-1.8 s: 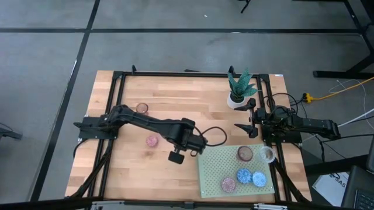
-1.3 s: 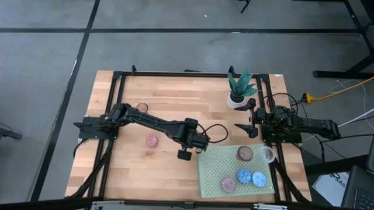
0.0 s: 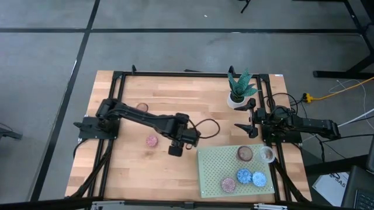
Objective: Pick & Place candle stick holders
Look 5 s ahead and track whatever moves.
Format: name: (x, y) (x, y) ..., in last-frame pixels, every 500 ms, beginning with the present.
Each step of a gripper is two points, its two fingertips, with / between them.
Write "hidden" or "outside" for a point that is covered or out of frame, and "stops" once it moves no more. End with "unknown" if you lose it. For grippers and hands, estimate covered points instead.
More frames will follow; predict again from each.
pink stemmed glass candle holder: (143, 110) hidden hidden hidden hidden hidden hidden hidden hidden hidden (184, 131)
robot's left gripper: (184, 132)/(182, 139) (156, 121)/(159, 128) (142, 112)/(145, 119) (142, 111)/(144, 118) (143, 116)/(144, 119) (151, 120)/(151, 121) (165, 130)/(165, 131) (174, 135)/(174, 136) (175, 139)/(175, 141) (174, 138)/(173, 143) (176, 134)/(176, 134)

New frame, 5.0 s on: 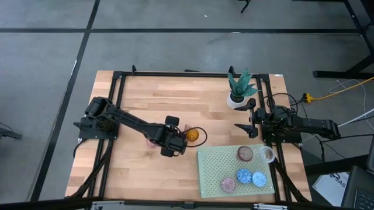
amber glass candle holder: (192, 135) (192, 135) (192, 135) (194, 142) stops
pink stemmed glass candle holder: (184, 131) (185, 131) (185, 131) (185, 134) (178, 134) (170, 134) (175, 126) (183, 116) (195, 111) (201, 107) (201, 107)
robot's left gripper: (176, 134)/(176, 134) (181, 132)/(180, 138) (182, 130)/(181, 137) (181, 133)/(181, 134) (166, 129)/(167, 129) (161, 131)/(162, 132) (164, 126)/(164, 127) (174, 113)/(175, 113) (191, 109)/(192, 110) (195, 106)/(195, 107) (196, 106)/(196, 107)
robot's right gripper: (234, 124)/(234, 109) (234, 124)/(234, 109) (234, 124)/(234, 109) (234, 124)/(234, 109) (234, 124)/(234, 109) (234, 120)/(236, 105) (238, 108)/(237, 102) (236, 108)/(238, 101) (226, 107)/(230, 91) (208, 115)/(208, 98) (199, 115)/(199, 98)

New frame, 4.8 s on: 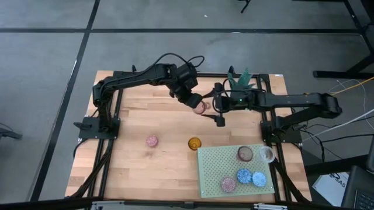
pink stemmed glass candle holder: (201, 107) (201, 107) (201, 107) (200, 106) (197, 107) (190, 107) (182, 106) (177, 102) stops
robot's left gripper: (195, 107)/(196, 107) (196, 106)/(197, 107) (196, 105)/(197, 105) (200, 101)/(201, 104) (199, 104)/(199, 104) (182, 107)/(182, 108) (182, 103)/(182, 104) (172, 98)/(172, 99) (175, 99)/(176, 99) stops
robot's right gripper: (201, 115)/(200, 98) (199, 114)/(199, 99) (199, 112)/(199, 99) (199, 113)/(199, 101) (198, 112)/(199, 101) (201, 111)/(201, 99) (192, 114)/(188, 102) (187, 110)/(184, 100) (183, 108)/(180, 99) (183, 107)/(180, 100) (181, 105)/(179, 102)

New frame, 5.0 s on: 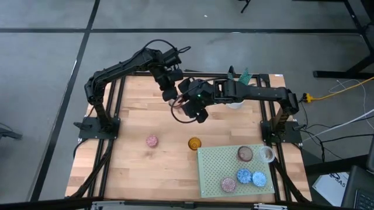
pink stemmed glass candle holder: (176, 103) (175, 102) (180, 103) (191, 104) (205, 119) (219, 140) (228, 153) stops
robot's left gripper: (177, 99)/(177, 100) (175, 98)/(175, 99) (174, 94)/(175, 97) (168, 84)/(169, 90) (166, 84)/(167, 90) (167, 90)/(169, 95) (168, 97)/(171, 102) (168, 101)/(171, 106) stops
robot's right gripper: (181, 105)/(179, 102) (180, 104)/(179, 104) (183, 105)/(183, 105) (192, 105)/(191, 105) (208, 122)/(208, 121) (223, 145)/(223, 145) (233, 159)/(233, 158) (233, 160)/(232, 159) (231, 158)/(231, 157) stops

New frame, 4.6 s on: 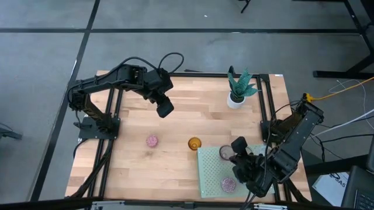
small pink textured glass candle holder: (152, 141) (152, 141) (152, 141) (152, 141) (152, 141) hidden hidden hidden hidden hidden (167, 146)
robot's left gripper: (168, 100)/(171, 105) (168, 100)/(171, 105) (168, 100)/(171, 105) (168, 100)/(171, 105) (172, 116)/(172, 123) (161, 136)/(160, 142) (154, 138)/(154, 146) (150, 135)/(150, 148) (153, 135)/(152, 148) (155, 139)/(154, 150) (161, 143)/(161, 153)
robot's right gripper: (230, 159)/(230, 158) (229, 160)/(229, 158) (230, 162)/(229, 159) (230, 167)/(227, 156) (234, 159)/(233, 146) (231, 154)/(230, 142) (230, 150)/(229, 138) (231, 149)/(230, 137) (229, 147)/(230, 135) stops

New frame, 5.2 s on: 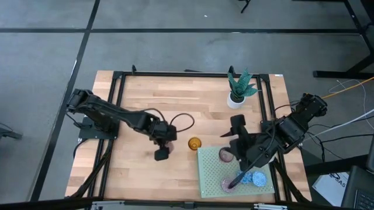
small pink textured glass candle holder: (167, 146) (176, 146) (185, 147) (189, 149) (190, 151) (190, 152) (194, 148) (194, 147) (201, 152) (214, 161) (235, 174)
robot's left gripper: (170, 142)/(170, 153) (191, 130)/(191, 141) (193, 139)/(191, 150) (194, 143)/(192, 154) (195, 144)/(193, 154) (196, 143)/(193, 154) (199, 140)/(196, 151) (197, 142)/(195, 152) (197, 140)/(194, 154) (194, 138)/(192, 153) (194, 139)/(192, 154)
robot's right gripper: (223, 148)/(221, 136) (212, 154)/(208, 143) (200, 151)/(195, 140) (195, 151)/(191, 141) (195, 152)/(190, 143) (195, 154)/(190, 144) (193, 154)/(186, 140) (193, 152)/(188, 142) (200, 157)/(196, 148) (213, 162)/(209, 153) (233, 180)/(230, 170)

